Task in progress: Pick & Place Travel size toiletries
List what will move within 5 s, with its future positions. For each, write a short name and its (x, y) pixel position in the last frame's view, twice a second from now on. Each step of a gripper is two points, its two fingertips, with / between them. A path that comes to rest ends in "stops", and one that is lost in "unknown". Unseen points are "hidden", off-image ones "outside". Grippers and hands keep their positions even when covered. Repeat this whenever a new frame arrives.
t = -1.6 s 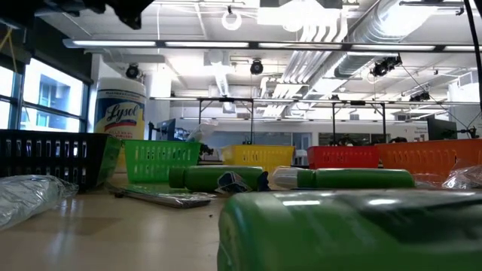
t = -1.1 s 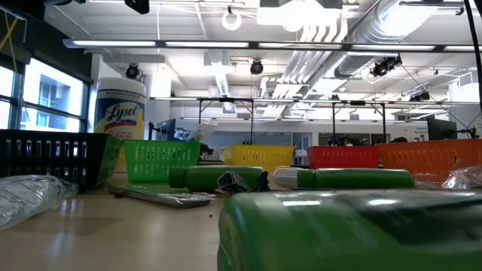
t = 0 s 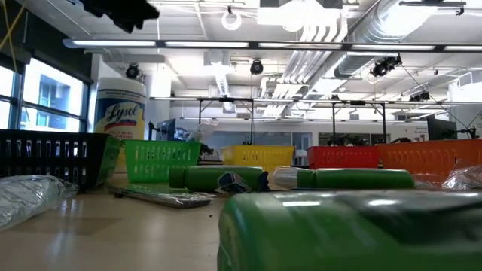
robot's left gripper: (156, 16)/(155, 15) (116, 59)/(114, 59) (78, 122)/(74, 122) (62, 146)/(58, 147) (78, 142)/(47, 144) (105, 52)/(95, 49) (139, 30)/(139, 30) (136, 68)/(136, 68) (127, 74)/(127, 74) (119, 66)/(119, 66) (119, 67)/(119, 67)
robot's right gripper: outside outside (347, 43)/(347, 43) (345, 42)/(345, 43) (346, 40)/(346, 40) (346, 40)/(346, 40) (346, 40)/(346, 40) (347, 41)/(346, 41) (344, 43)/(344, 43) (345, 51)/(345, 51) (344, 52)/(344, 52)

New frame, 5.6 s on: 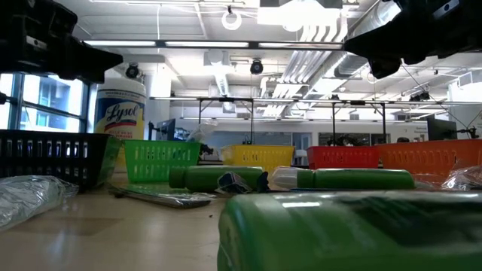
robot's left gripper: (120, 61)/(120, 61) (121, 50)/(121, 50) (115, 42)/(115, 42) (112, 28)/(112, 28) (123, 53)/(123, 53) (123, 51)/(123, 51) (124, 52)/(124, 52) (124, 50)/(124, 50) (124, 50)/(124, 50) (126, 54)/(126, 54) (126, 56)/(126, 56)
robot's right gripper: (343, 45)/(343, 45) (342, 54)/(342, 54) (342, 50)/(342, 51) (342, 48)/(341, 48) (345, 56)/(345, 56) (347, 62)/(347, 62) (352, 89)/(351, 89) (327, 119)/(327, 119) (314, 111)/(314, 111) stops

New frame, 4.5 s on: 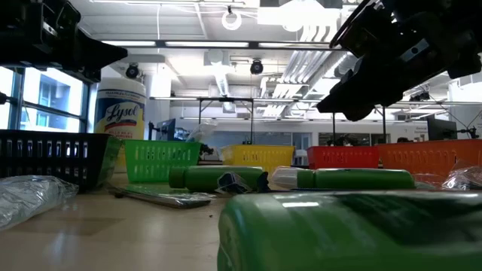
robot's right gripper: (316, 108)/(316, 108) (316, 108)/(316, 108) (314, 102)/(314, 102) (335, 94)/(335, 94) (371, 88)/(371, 89) (369, 79)/(369, 79) (358, 72)/(358, 72) (350, 76)/(350, 76) (359, 89)/(359, 89) (359, 89)/(359, 89) (341, 103)/(341, 103)

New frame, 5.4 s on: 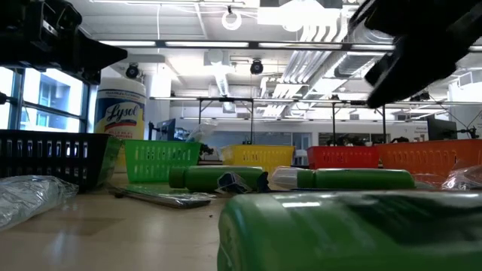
flat plastic-wrapped toiletry packet: hidden hidden hidden hidden hidden hidden hidden hidden hidden (456, 58) (369, 20)
robot's right gripper: (370, 103)/(370, 103) outside outside outside outside outside outside outside outside outside (333, 25)/(333, 25)

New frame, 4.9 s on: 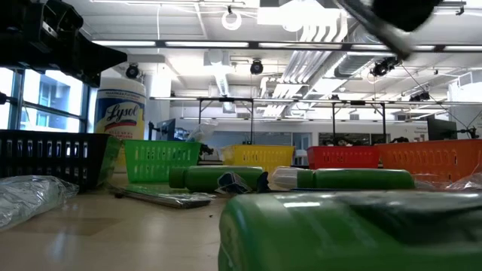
flat plastic-wrapped toiletry packet: (369, 20) hidden hidden hidden (358, 27) (359, 35) (361, 43) (361, 44) (352, 39) (337, 55) (331, 99)
robot's right gripper: (360, 30)/(360, 30) outside outside (351, 9)/(351, 9) (357, 42)/(357, 42) (358, 43)/(358, 43) (359, 52)/(359, 52) (360, 60)/(360, 60) (354, 39)/(354, 39) (336, 57)/(336, 57) (338, 105)/(338, 105)

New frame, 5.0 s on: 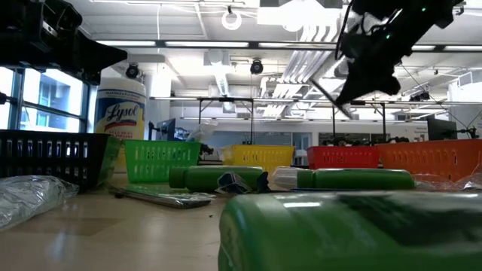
flat plastic-wrapped toiletry packet: (331, 99) (333, 131) (335, 145) (338, 152) hidden hidden hidden hidden hidden hidden hidden
robot's right gripper: (338, 105)/(338, 105) (340, 139)/(340, 139) (344, 150)/(344, 150) (349, 160)/(349, 160) (355, 173)/(355, 173) (347, 175)/(348, 175) (342, 173)/(349, 175) (324, 163)/(334, 165) (325, 141)/(331, 141) (341, 126)/(334, 127) (349, 148)/(342, 148)

